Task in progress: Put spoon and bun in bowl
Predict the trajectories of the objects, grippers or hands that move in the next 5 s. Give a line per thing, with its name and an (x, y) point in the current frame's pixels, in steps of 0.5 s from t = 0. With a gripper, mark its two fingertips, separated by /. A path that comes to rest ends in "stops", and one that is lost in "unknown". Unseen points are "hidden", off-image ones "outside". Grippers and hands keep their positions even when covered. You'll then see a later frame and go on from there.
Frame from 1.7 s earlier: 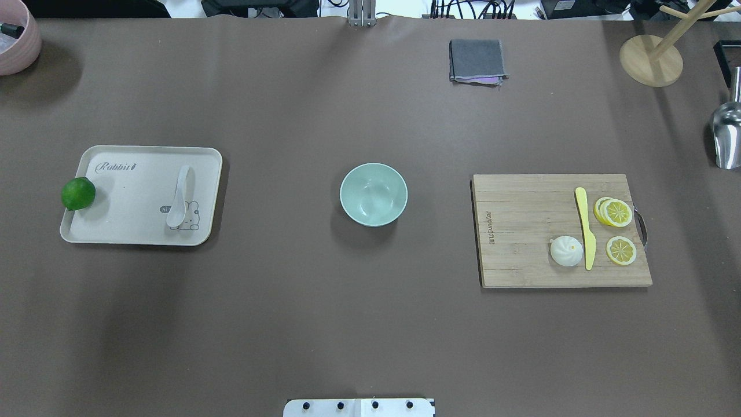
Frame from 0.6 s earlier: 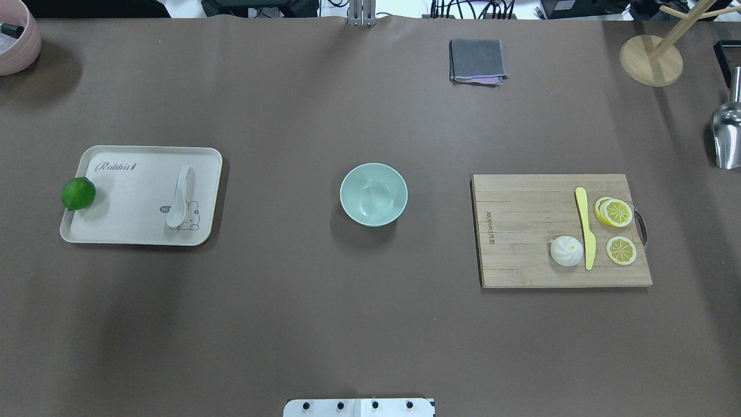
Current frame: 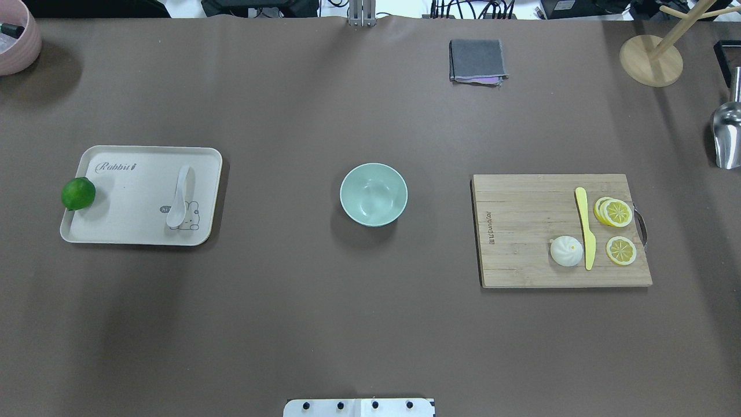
robot's left gripper: outside outside outside outside/(8, 106) (34, 102)/(75, 102) (71, 121)/(114, 124) (116, 146)/(158, 148) (156, 178)/(197, 181) (167, 182)/(197, 185) (172, 184)/(191, 185) (179, 186)/(187, 186)

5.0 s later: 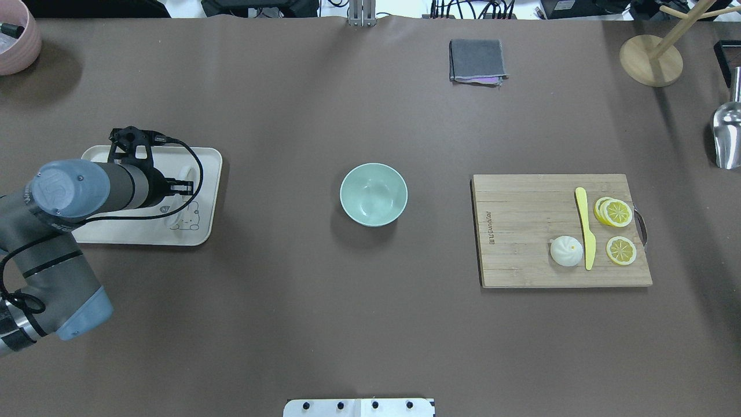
white ceramic spoon: (179, 199) (197, 177) (214, 156) (253, 140) (267, 139) (282, 138) (304, 139) (349, 150) (380, 164) (382, 168) (379, 180)
white bun: (566, 250) (566, 250) (566, 250) (566, 250) (566, 250) (566, 250) (563, 250) (553, 239) (541, 222) (538, 217) (534, 209)
robot's left gripper: (177, 185)/(188, 186) (179, 172)/(186, 172) (211, 138)/(219, 138) (255, 121)/(263, 121) (273, 118)/(281, 117) (282, 121)/(289, 120) (303, 120)/(310, 119) (353, 136)/(361, 134) (379, 150)/(386, 148) (376, 153)/(383, 151) (364, 158)/(382, 154)
robot's right gripper: outside outside (670, 164)/(712, 162) (584, 199)/(625, 196) (543, 230)/(585, 226) (549, 241)/(583, 237) (554, 244)/(565, 243) (546, 228)/(554, 227) (537, 212)/(542, 211) (535, 209)/(539, 209) (536, 204)/(540, 204)

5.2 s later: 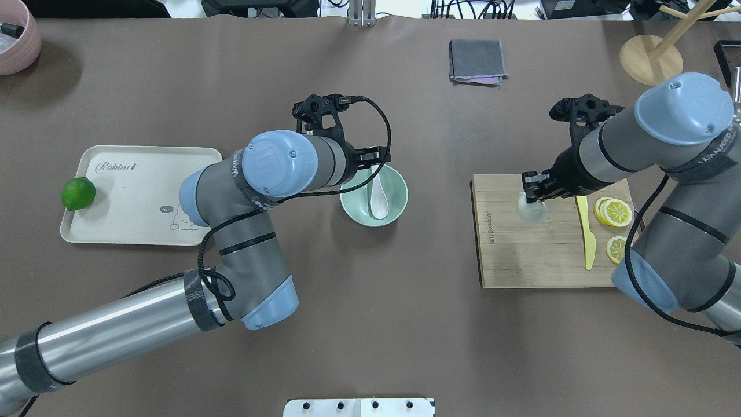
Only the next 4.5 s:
white bun: (531, 205) (475, 183) (405, 181) (374, 187) (366, 189) stops
robot's left gripper: (342, 163)/(378, 157) (256, 120)/(300, 119) (90, 62)/(139, 71) (28, 43)/(79, 57) (19, 42)/(71, 55) outside outside outside outside outside
robot's right gripper: (528, 197)/(533, 197) (474, 172)/(479, 173) (396, 171)/(401, 171) (373, 179)/(379, 179) (378, 171)/(419, 171) (523, 158)/(572, 151) (693, 145)/outside outside outside outside

